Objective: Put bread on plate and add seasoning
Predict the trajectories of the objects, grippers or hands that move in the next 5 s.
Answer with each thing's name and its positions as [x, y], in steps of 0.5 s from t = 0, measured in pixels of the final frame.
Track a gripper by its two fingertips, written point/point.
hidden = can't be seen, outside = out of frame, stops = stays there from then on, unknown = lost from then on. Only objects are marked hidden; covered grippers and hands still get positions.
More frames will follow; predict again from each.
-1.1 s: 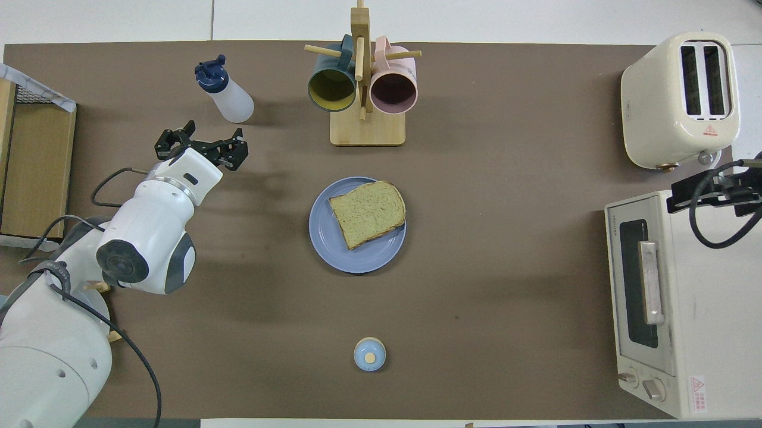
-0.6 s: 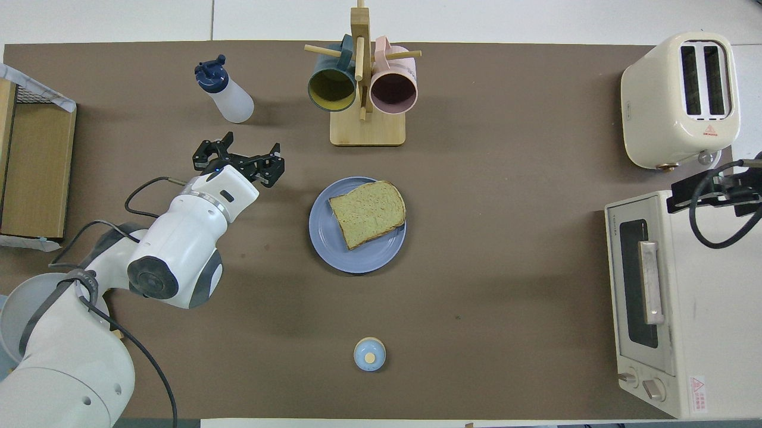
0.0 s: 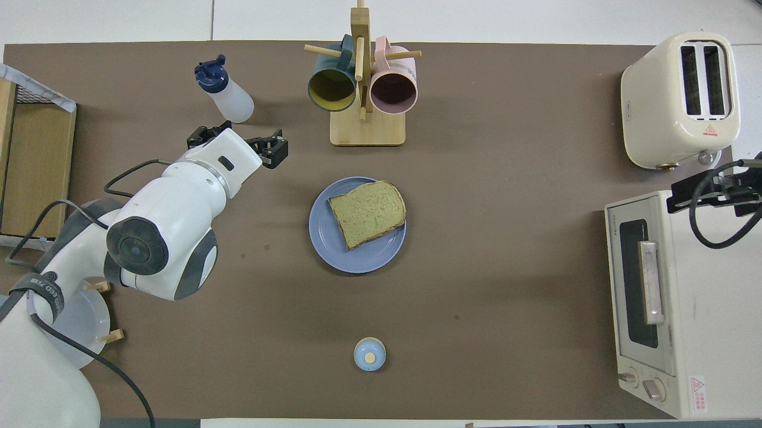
robot's left gripper: [276, 131]/[230, 124] [267, 113]/[215, 110] [238, 104]/[181, 105] [140, 124]/[79, 117] [89, 177]/[27, 166] [88, 187]/[26, 179] [62, 208]/outside [86, 220]/[20, 215] [70, 207]/[0, 204] stops

